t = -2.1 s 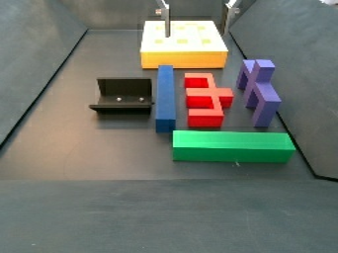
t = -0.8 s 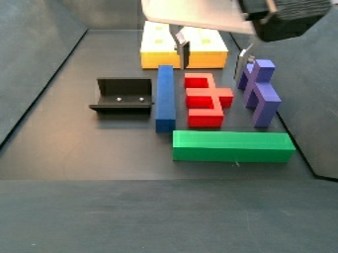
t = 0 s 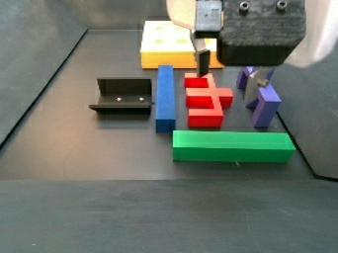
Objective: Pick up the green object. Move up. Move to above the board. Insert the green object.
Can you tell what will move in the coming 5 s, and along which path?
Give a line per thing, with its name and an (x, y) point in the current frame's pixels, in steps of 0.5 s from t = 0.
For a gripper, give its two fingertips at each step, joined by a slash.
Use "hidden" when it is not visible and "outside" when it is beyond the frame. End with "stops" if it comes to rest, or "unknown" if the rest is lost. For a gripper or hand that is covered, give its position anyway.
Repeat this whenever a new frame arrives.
green bar block: (233, 146) (233, 146) (233, 146) (233, 146) (233, 147) (234, 148) (234, 149) (234, 150) (231, 145) (236, 147) (246, 104)
gripper: (202, 74)/(245, 97) (210, 88)/(244, 117) (216, 114)/(240, 147) (219, 119)/(238, 155) (221, 122)/(236, 156) (227, 129)/(241, 164) (232, 138)/(238, 154) (231, 137)/(237, 152) (229, 134)/(234, 149) (233, 131)/(239, 147) (245, 88)/(253, 103)

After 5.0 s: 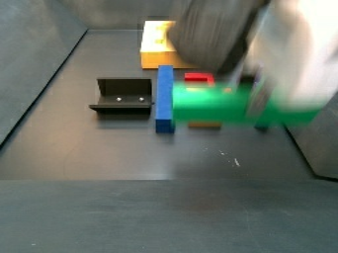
green bar block: (246, 104) (264, 2) hidden hidden hidden hidden hidden hidden (188, 1) (191, 8) (199, 23)
gripper: (245, 88)/(253, 103) outside outside outside outside outside outside outside outside (181, 2)/(194, 3) (192, 19)/(204, 19)

